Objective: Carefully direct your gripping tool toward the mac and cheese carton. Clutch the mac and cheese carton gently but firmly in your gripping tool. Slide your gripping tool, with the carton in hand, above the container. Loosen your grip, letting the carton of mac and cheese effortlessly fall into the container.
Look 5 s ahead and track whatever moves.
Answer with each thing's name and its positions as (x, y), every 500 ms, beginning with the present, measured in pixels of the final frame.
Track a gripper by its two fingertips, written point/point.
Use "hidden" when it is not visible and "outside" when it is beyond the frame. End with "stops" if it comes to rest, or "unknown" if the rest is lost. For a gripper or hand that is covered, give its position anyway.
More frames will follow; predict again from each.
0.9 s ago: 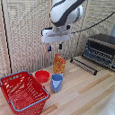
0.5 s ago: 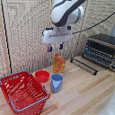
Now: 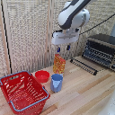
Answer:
orange mac and cheese carton: (59, 65) (59, 65) (60, 65) (60, 66) (61, 64) (62, 55) (55, 49) (44, 46) (32, 50) (19, 62) (14, 78)
robot gripper: (59, 52)/(68, 50) (56, 58)/(66, 56) (58, 62)/(66, 59) (59, 65)/(65, 63) (60, 62)/(64, 60) (61, 52)/(65, 51) (54, 46)/(59, 44) (42, 43)/(47, 42) (30, 46)/(36, 45) (16, 57)/(23, 56) (10, 74)/(18, 72)

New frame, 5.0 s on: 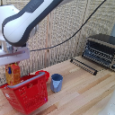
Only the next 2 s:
orange mac and cheese carton: (14, 78) (15, 81) (14, 71) (14, 69) (17, 78)
red plastic shopping basket: (25, 93) (26, 95) (24, 96) (23, 96) (23, 96)
robot gripper: (10, 74)/(18, 72) (10, 77)/(18, 75) (9, 66)/(18, 64) (9, 63)/(18, 62) (11, 73)/(20, 71)

